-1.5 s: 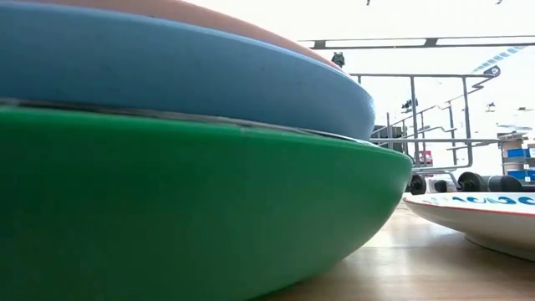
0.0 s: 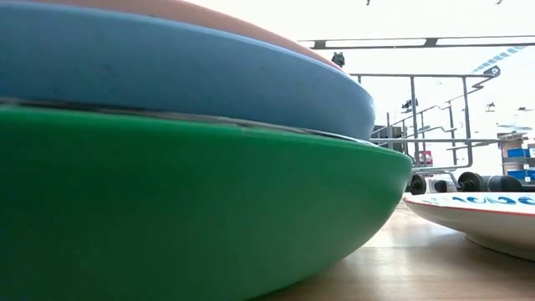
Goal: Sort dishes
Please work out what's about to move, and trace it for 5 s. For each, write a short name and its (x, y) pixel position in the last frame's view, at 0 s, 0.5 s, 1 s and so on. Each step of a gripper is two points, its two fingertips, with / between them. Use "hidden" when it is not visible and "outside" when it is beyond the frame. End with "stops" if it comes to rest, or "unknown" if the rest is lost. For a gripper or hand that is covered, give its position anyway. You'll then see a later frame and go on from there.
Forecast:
floral patterned plate: (528, 220) (528, 220) (528, 220) (528, 220) (528, 220) (528, 220) (528, 220) (533, 219) (533, 198) (533, 173) (533, 148)
robot's left gripper: outside outside outside outside outside outside outside outside outside outside (497, 92)/outside

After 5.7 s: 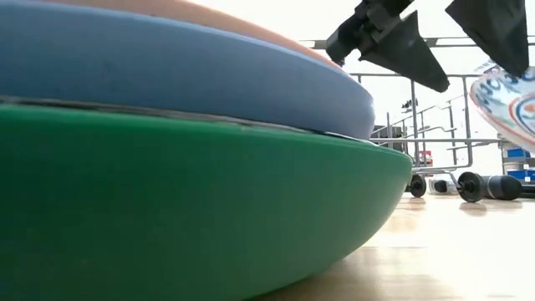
floral patterned plate: (532, 113) (527, 85) (522, 92) (515, 87) (478, 70) (397, 35) (317, 0) (289, 0) (281, 0) stops
robot's left gripper: (449, 69)/(524, 45) (461, 74)/outside (484, 55)/(498, 51) (470, 23)/(478, 20) outside outside outside outside outside outside outside

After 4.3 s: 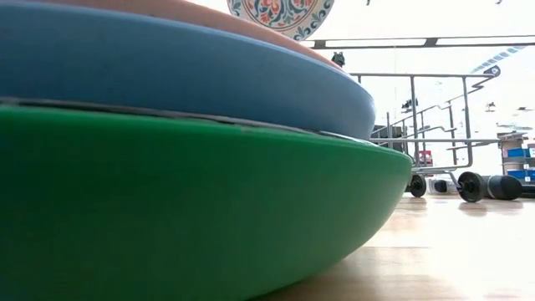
floral patterned plate: (280, 0) (280, 0) (279, 0) (281, 4) (287, 14) (291, 24) (294, 33) (297, 42) (294, 48) (286, 52) (284, 51)
robot's left gripper: outside outside outside outside outside outside outside outside (204, 8)/(211, 15) outside outside
robot's right gripper: outside outside outside outside (313, 3)/(313, 3) (317, 10)/(317, 10) (318, 24)/(318, 24) (317, 23)/(317, 23) (303, 28)/(303, 28) (292, 30)/(292, 30) (288, 27)/(288, 27)

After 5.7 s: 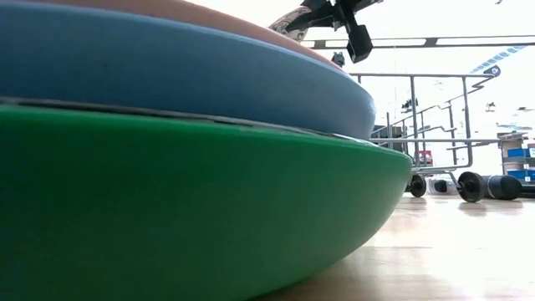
floral patterned plate: (283, 48) (284, 56) (285, 64) (283, 70) (279, 68) (274, 62) (268, 56) (271, 59) (263, 24) (298, 12) (346, 20)
robot's right gripper: (285, 22)/(285, 22) (282, 25)/(282, 25) (277, 41)/(277, 41) (270, 51)/(270, 51) (267, 48)/(267, 48) (264, 39)/(264, 39) (262, 34)/(262, 34) (263, 37)/(263, 37) (272, 16)/(272, 16) outside outside

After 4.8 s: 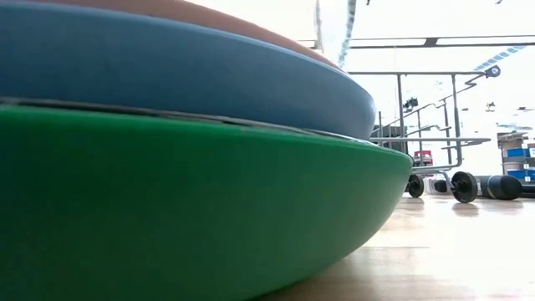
floral patterned plate: (335, 14) (363, 29) (350, 36) (357, 38) (355, 45) (352, 59) (349, 73) (350, 78) (353, 84) (351, 86) (350, 88)
robot's right gripper: outside (358, 7)/(358, 7) (346, 14)/(346, 14) (351, 16)/(351, 16) (345, 23)/(345, 23) (337, 41)/(337, 41) (333, 57)/(333, 57) (333, 60)/(333, 60) (334, 69)/(334, 69) (333, 71)/(333, 71) (332, 74)/(331, 74)

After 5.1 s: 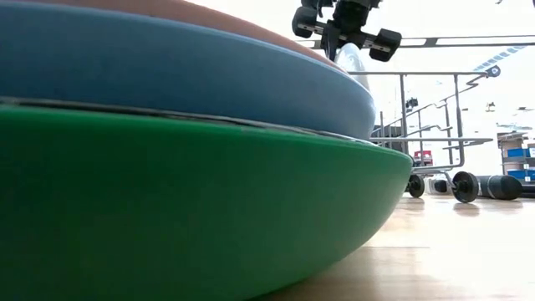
robot's right gripper: (332, 74)/(331, 74) (333, 75)/(329, 73) (334, 74)/(326, 73) (329, 74)/(321, 72) (327, 73)/(313, 71) (328, 73)/(313, 71) (333, 73)/(321, 72) (340, 61)/(326, 60) (348, 48)/(337, 47) outside outside

